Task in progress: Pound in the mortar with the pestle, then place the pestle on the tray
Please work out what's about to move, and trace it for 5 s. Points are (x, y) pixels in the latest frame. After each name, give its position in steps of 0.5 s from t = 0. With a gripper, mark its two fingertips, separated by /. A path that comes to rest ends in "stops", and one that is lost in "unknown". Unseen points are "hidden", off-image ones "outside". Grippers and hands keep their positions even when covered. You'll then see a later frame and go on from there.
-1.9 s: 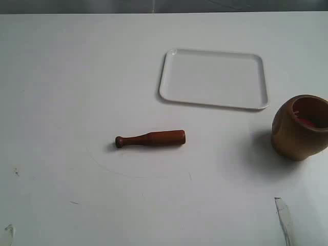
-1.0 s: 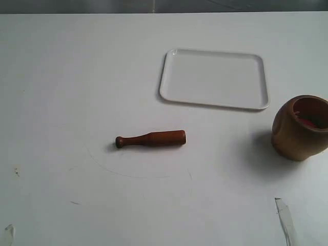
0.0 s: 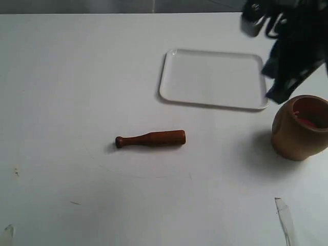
brown wooden pestle: (152, 139) (152, 139) (152, 139) (152, 138) (138, 112) (118, 76) hidden hidden hidden hidden (315, 92)
robot's right gripper: (264, 74)/(264, 74) (151, 129)/(151, 127) (130, 146)/(130, 117) (134, 152)/(134, 133) (124, 130)/(124, 119) (112, 24)/(123, 11) outside outside outside (324, 62)/outside (310, 70)/(326, 70)

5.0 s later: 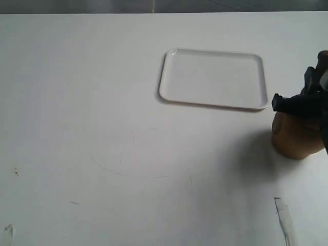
brown wooden pestle: (315, 92) (323, 96) (319, 93) hidden hidden (321, 90) hidden hidden (313, 48) (256, 23) (214, 65)
robot's right gripper: (310, 70)/(326, 70) (323, 75)/outside (323, 68)/outside outside (325, 79)/outside outside outside (316, 74)/outside outside outside (188, 66)/(193, 55)

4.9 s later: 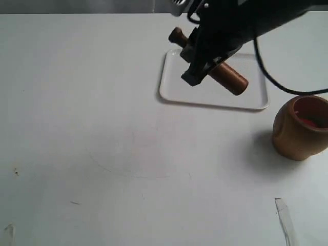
brown wooden pestle: (212, 64) (222, 68) (229, 74) (225, 84) stops
robot's right gripper: (186, 58)/(193, 47) (206, 74)/(208, 64) (211, 77)/(216, 62) (215, 31)/(232, 4) outside outside outside (317, 102)/outside (321, 128)/(321, 128) (313, 157)/(313, 157) outside

